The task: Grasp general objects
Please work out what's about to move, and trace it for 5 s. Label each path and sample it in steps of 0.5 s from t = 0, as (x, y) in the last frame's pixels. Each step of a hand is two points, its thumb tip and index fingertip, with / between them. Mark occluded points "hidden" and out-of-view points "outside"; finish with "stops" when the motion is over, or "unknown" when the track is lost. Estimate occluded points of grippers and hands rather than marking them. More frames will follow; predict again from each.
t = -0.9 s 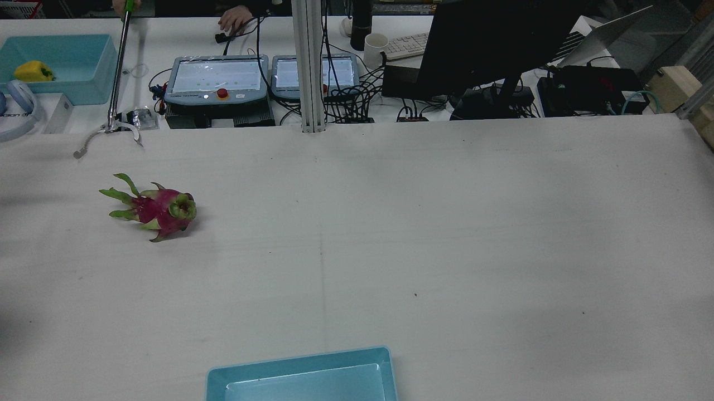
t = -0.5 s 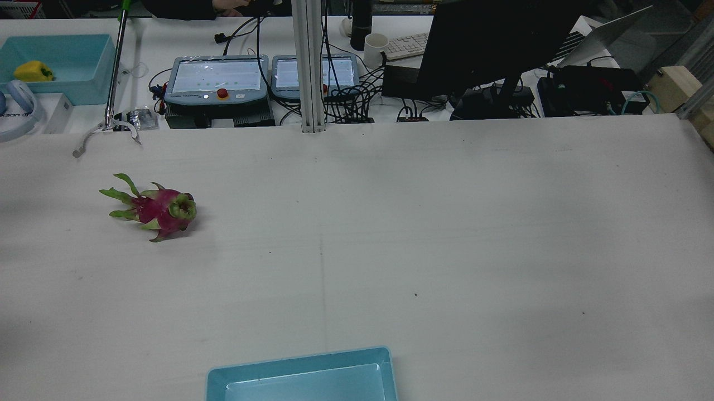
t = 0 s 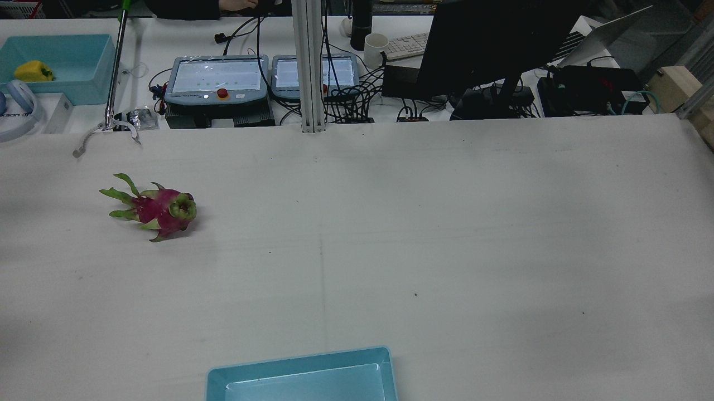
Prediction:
white five-fingered robot hand: outside (16, 200)/(54, 108) (66, 229)/(98, 137) (98, 241)/(126, 152) (118, 243)/(143, 160) (139, 244)/(160, 167) (160, 253)/(179, 176) (173, 253)/(190, 177) (171, 241)/(187, 167) stops

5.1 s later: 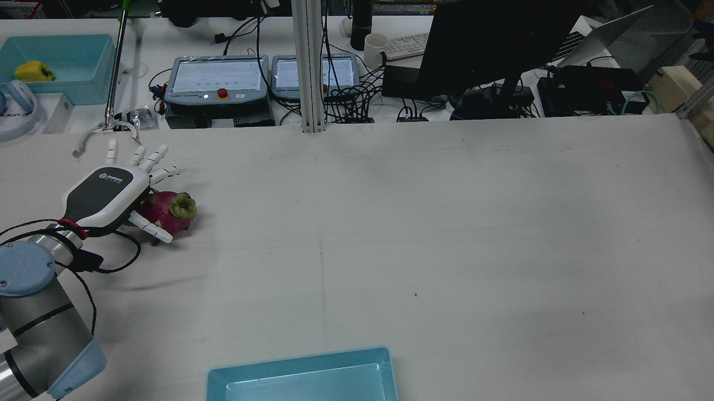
pink dragon fruit: (162, 212) (158, 214) (157, 213) (161, 204) (225, 264) (241, 291) (299, 394) hidden hidden hidden hidden
white five-fingered robot hand: (170, 239)/(182, 169) (169, 242)/(174, 162) (171, 240)/(172, 152) (176, 232)/(177, 140) (226, 293)/(274, 209) (239, 324)/(296, 235) (277, 400)/(364, 333) (343, 400)/(425, 372) (361, 400)/(440, 356) (347, 387)/(418, 335) (333, 373)/(396, 313)

